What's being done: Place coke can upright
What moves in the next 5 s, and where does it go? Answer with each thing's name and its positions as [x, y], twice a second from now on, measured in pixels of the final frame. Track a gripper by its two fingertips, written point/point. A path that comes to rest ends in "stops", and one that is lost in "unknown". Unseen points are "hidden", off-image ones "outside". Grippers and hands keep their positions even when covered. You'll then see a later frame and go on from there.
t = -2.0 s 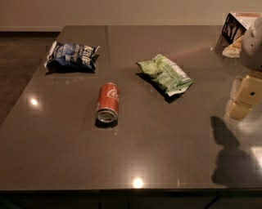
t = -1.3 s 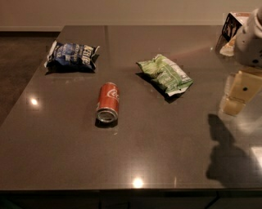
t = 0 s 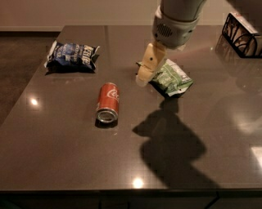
red coke can: [108, 102] [108, 102] [108, 102] [108, 102] [108, 102] [108, 102] [108, 102] [115, 100] [114, 99] [116, 92] [118, 85]
robot gripper: [140, 84]/[181, 49] [124, 87]/[174, 59] [108, 88]/[164, 67] [97, 91]/[153, 74] [89, 94]/[146, 79] [87, 97]/[141, 83] [91, 100]/[136, 89] [101, 102]/[128, 94] [101, 101]/[125, 94] [102, 95]/[121, 87] [103, 89]/[118, 80]

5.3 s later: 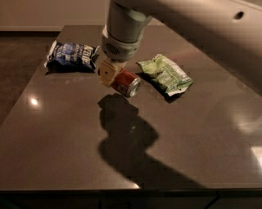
red coke can: [120, 80] [120, 81] [121, 82] [118, 79] [117, 75] [114, 76] [111, 78] [107, 81] [102, 84] [102, 87] [102, 89]
robot gripper: [104, 84]/[116, 75] [104, 86]/[115, 74] [105, 87]/[115, 72] [102, 83]/[112, 66] [102, 79]/[111, 61] [98, 79]/[108, 61] [97, 78]/[108, 60] [94, 82]/[105, 63] [90, 85]/[102, 67] [91, 88]/[103, 69] [90, 91]/[103, 72]

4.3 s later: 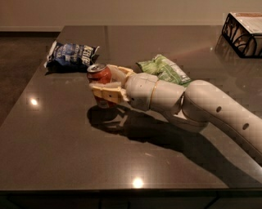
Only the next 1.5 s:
red coke can: [102, 86] [102, 89] [103, 90] [104, 91]
robot gripper: [91, 87]/[103, 68] [91, 90]/[103, 71] [90, 93]/[105, 73] [89, 95]/[107, 74]

